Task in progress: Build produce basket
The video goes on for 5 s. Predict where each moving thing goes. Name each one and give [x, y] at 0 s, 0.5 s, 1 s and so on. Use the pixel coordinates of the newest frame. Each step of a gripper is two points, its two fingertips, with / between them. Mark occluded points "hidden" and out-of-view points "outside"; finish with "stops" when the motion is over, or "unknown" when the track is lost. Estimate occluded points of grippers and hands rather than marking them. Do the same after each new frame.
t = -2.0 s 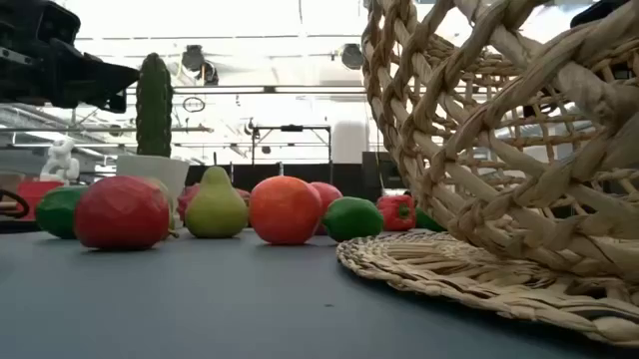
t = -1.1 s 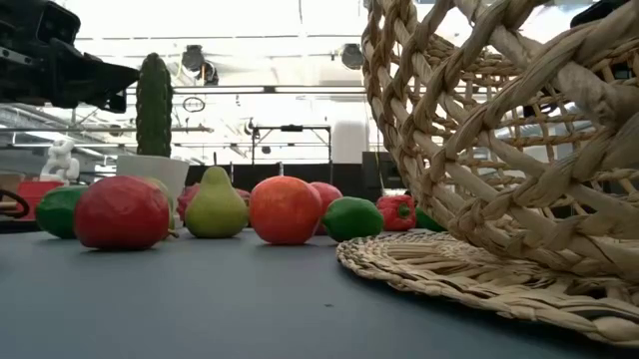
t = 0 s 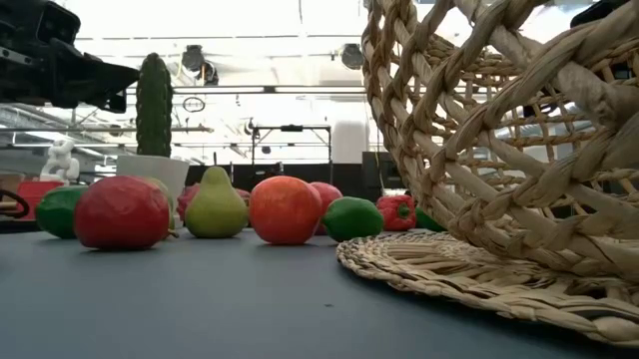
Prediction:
woven wicker basket: [534, 125] [534, 125] [534, 125] [530, 123] [531, 120] [549, 112] [561, 112] [554, 110] [543, 98] [535, 91] [539, 106]
round woven mat: [514, 279] [514, 279] [514, 279] [514, 280] [514, 280] [514, 276] [514, 266] stops
robot's left gripper: [138, 76]/[137, 75] [138, 76]/[137, 75] [138, 76]/[137, 75] [138, 76]/[137, 75] [138, 76]/[137, 75] [138, 75]/[137, 74] [138, 74]/[137, 73] [138, 73]/[137, 73] [143, 65]/[142, 64] [150, 41]/[150, 40] outside
robot's right gripper: [522, 91]/[522, 91] [522, 91]/[522, 91] [521, 87]/[521, 87] [508, 73]/[508, 73] [496, 48]/[496, 48] outside outside outside outside outside outside

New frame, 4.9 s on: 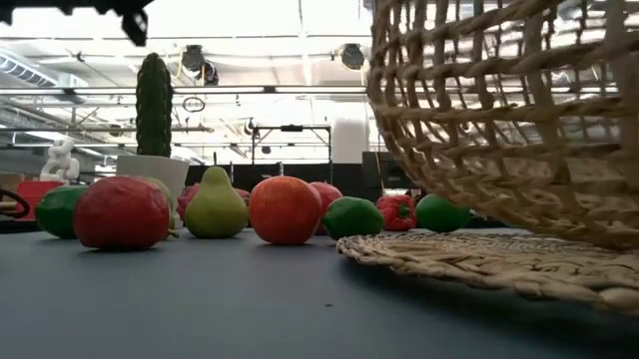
woven wicker basket: [537, 105] [547, 113] [551, 120] [550, 120] [549, 120] [548, 118] [546, 114] [548, 118] [548, 120] [533, 112] [520, 99]
robot's left gripper: outside outside outside outside outside outside outside [408, 68]/[426, 46] [411, 99]/[428, 82] [420, 66]/[422, 64] [409, 25]/[410, 22]
robot's right gripper: outside [482, 51]/[482, 51] [513, 79]/[516, 84] [507, 80]/[509, 80] [492, 65]/[493, 58] [502, 57]/[508, 54] [496, 33]/[500, 32] [504, 45]/[506, 44] [504, 45]/[507, 44] [508, 49]/[509, 48] [539, 67]/[540, 65]

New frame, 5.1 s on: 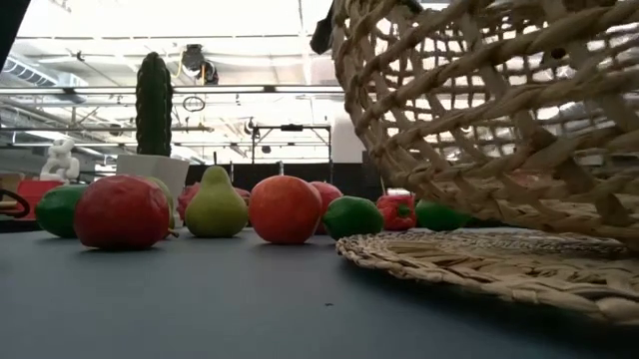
woven wicker basket: [517, 96] [521, 95] [521, 99] [513, 106] [503, 114] [498, 120] [509, 120] [526, 119] [527, 124] stops
round woven mat: [514, 269] [514, 269] [514, 270] [515, 272] [516, 274] [517, 277] [517, 280] [531, 280] [540, 284] stops
robot's left gripper: [413, 16]/[415, 14] [422, 19]/[424, 16] [420, 22]/[426, 14] [406, 27]/outside [383, 11]/outside [332, 111]/[344, 104] [412, 89]/[414, 86] [435, 52]/[437, 48] [409, 45]/[411, 41] [372, 23]/[374, 20] [316, 52]/[319, 49]
robot's right gripper: [542, 69]/[543, 67] [519, 44]/[520, 44] [498, 50]/[498, 50] [451, 25]/[451, 25] [446, 26]/[446, 26] [446, 33]/[446, 33] [462, 50]/[462, 50] [465, 55]/[465, 55] [466, 69]/[466, 69] [421, 110]/[423, 112] [414, 120]/[414, 131]

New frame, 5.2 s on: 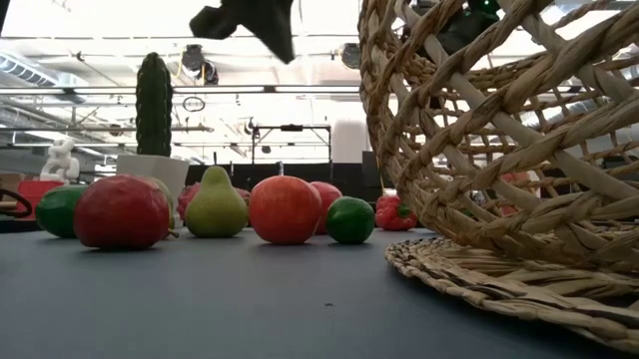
orange-red tomato: [286, 210] [286, 210] [286, 210] [286, 210] [286, 210] [282, 210] [270, 210] [269, 210] [270, 211] [270, 167] [267, 93]
robot's left gripper: [286, 64]/[289, 62] [257, 106]/[270, 93] [225, 160]/[212, 139] [288, 126]/[281, 123] [276, 139]/[274, 118] [283, 179]/[286, 169] [275, 191]/[280, 189] [266, 201]/[272, 198] [269, 215]/[273, 215] [276, 209]/[278, 206] [274, 131]/[275, 108]
robot's right gripper: [408, 112]/[409, 127] [389, 95]/[391, 113] [382, 56]/[394, 80] [397, 40]/[409, 62] [427, 19]/[433, 41] [440, 21]/[447, 44] [435, 20]/[445, 45] [430, 16]/[441, 42] stops

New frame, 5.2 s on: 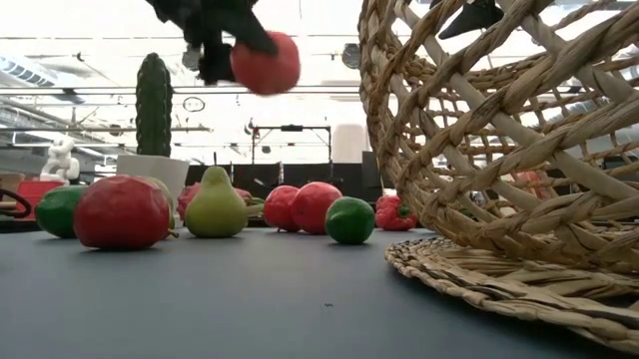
robot's left gripper: [272, 87]/[276, 53] outside outside outside outside outside outside outside outside outside outside
robot's right gripper: [431, 13]/[441, 40] [432, 12]/[441, 38] [449, 0]/[455, 28] outside/[475, 1] outside outside outside outside outside outside outside

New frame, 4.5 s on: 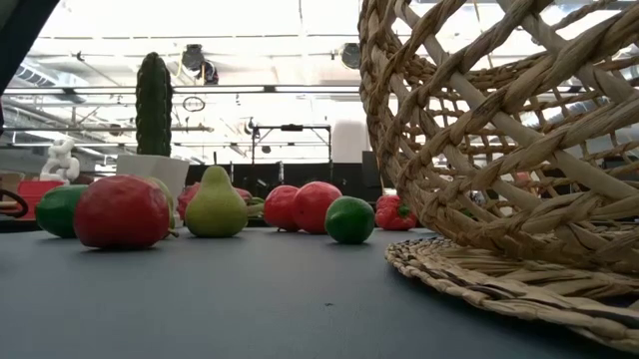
orange-red tomato: hidden hidden hidden hidden hidden hidden hidden hidden [587, 143] [610, 170] [634, 188]
robot's left gripper: outside outside outside [313, 27]/outside [271, 55]/[302, 24] [255, 90]/[284, 66] [272, 94]/[306, 65] [278, 93]/[313, 63] [282, 93]/[317, 62] [259, 90]/[292, 60] [182, 107]/[208, 86]
robot's right gripper: outside outside outside outside outside outside outside/[485, 44] [626, 19]/[535, 87] [620, 37]/[519, 102] outside/[507, 34] outside

